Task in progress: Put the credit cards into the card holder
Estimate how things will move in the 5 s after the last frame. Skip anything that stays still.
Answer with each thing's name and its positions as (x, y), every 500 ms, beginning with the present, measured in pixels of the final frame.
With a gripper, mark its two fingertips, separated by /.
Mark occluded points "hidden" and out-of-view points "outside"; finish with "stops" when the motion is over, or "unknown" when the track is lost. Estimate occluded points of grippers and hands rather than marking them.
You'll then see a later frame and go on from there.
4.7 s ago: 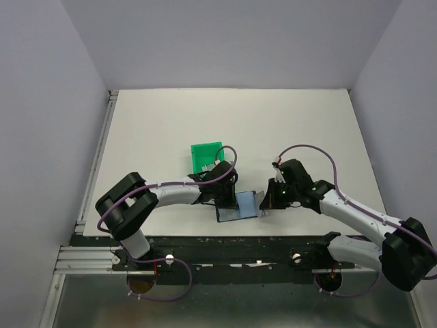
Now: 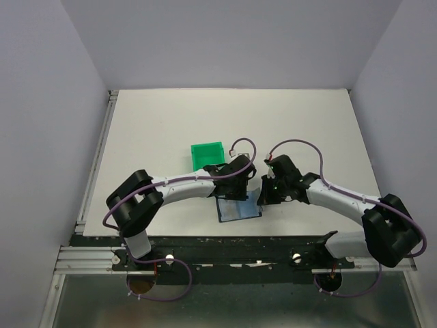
silver-grey credit card: (259, 199) (259, 193) (259, 191) (258, 192) (256, 193) (255, 193) (254, 194) (253, 195) (252, 196) stops
robot's left gripper: (245, 198)/(245, 198) (250, 196)/(250, 196) (248, 197)/(248, 197) (245, 206)/(245, 206) (247, 197)/(247, 197) (255, 195)/(255, 195) (255, 198)/(255, 198) (250, 202)/(250, 202) (243, 206)/(243, 206) (239, 208)/(239, 208) (240, 209)/(240, 209)
robot's right gripper: (259, 202)/(259, 202) (260, 200)/(260, 200) (266, 192)/(266, 192) (261, 200)/(261, 200) (265, 205)/(265, 205) (266, 204)/(266, 204) (265, 204)/(265, 204) (265, 203)/(265, 203) (264, 203)/(264, 203) (264, 203)/(264, 203) (267, 194)/(267, 194)

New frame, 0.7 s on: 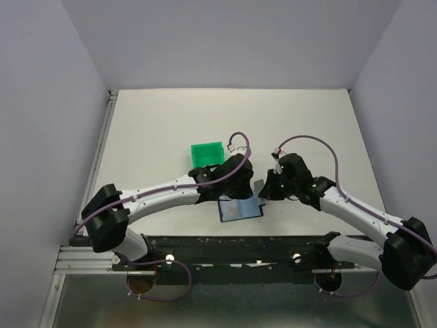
silver-grey credit card: (259, 191) (258, 191) (257, 192) (256, 193) (255, 194) (254, 194) (253, 195) (251, 196) (250, 197) stops
robot's left gripper: (252, 193)/(252, 193) (250, 200)/(250, 200) (243, 206)/(243, 206) (249, 192)/(249, 192) (255, 196)/(255, 196) (252, 200)/(252, 200) (248, 203)/(248, 203) (242, 207)/(242, 207) stops
robot's right gripper: (260, 195)/(260, 195) (267, 193)/(267, 193) (260, 204)/(260, 204) (266, 204)/(266, 204) (266, 204)/(266, 204) (265, 203)/(265, 203) (265, 203)/(265, 203) (264, 203)/(264, 203) (266, 203)/(266, 203) (262, 199)/(262, 199) (258, 215)/(258, 215)

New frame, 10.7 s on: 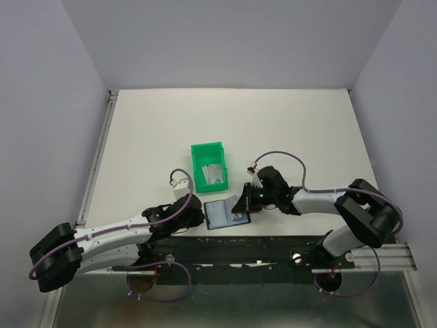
robot's left gripper: (204, 215)/(204, 215) (209, 215)/(209, 215) (210, 215)/(210, 215) (211, 215)/(211, 215) stops

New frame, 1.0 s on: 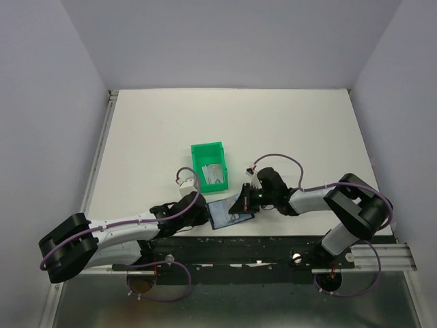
robot's right gripper: (229, 212)/(229, 212) (235, 216)/(235, 216) (232, 216)/(232, 216) (231, 216)/(231, 216) (230, 213)/(230, 213) (227, 209)/(227, 209) (226, 209)/(226, 209) (227, 213)/(228, 213) (233, 207)/(238, 207) (239, 210)/(239, 210) (236, 210)/(236, 210)

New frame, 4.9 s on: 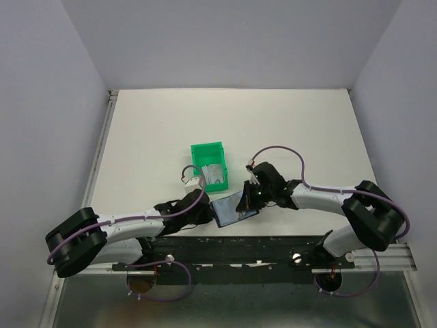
dark blue card holder: (235, 208) (234, 208) (234, 207) (234, 207) (236, 207) (239, 207) (245, 208) stops
robot's left gripper: (215, 214)/(215, 214) (215, 214)/(215, 214) (215, 214)/(215, 214) (215, 214)/(215, 214) (216, 213)/(216, 213) (216, 213)/(216, 213) (216, 213)/(216, 213) (217, 214)/(217, 214) (219, 213)/(219, 213) (224, 212)/(224, 212) (225, 212)/(225, 212)
robot's right gripper: (237, 209)/(237, 209) (233, 211)/(233, 211) (229, 211)/(229, 211) (225, 212)/(228, 212) (227, 210)/(235, 209) (230, 210)/(240, 209) (236, 210)/(246, 209) (242, 210)/(253, 209) (248, 206)/(252, 206) (244, 206)/(248, 205) (238, 209)/(242, 208)

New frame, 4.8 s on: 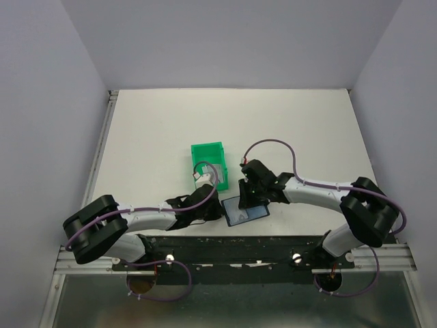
dark blue card holder: (245, 208) (246, 210) (246, 209) (246, 209) (246, 209) (244, 209) (241, 206) (239, 208) (236, 211) (234, 212) (233, 212)
robot's left gripper: (225, 212)/(225, 212) (225, 212)/(225, 212) (225, 212)/(225, 212) (224, 212)/(224, 212) (224, 213)/(224, 213) (224, 213)/(224, 213) (225, 212)/(225, 212) (221, 214)/(221, 214) (213, 218)/(213, 218) (205, 219)/(205, 219) (205, 213)/(205, 213)
robot's right gripper: (239, 207)/(243, 206) (237, 209)/(241, 208) (243, 194)/(258, 190) (254, 199)/(271, 194) (261, 200)/(271, 197) (267, 198)/(267, 198) (257, 191)/(257, 191) (230, 209)/(230, 209) (218, 211)/(223, 211) (233, 194)/(236, 193) (236, 206)/(237, 206)

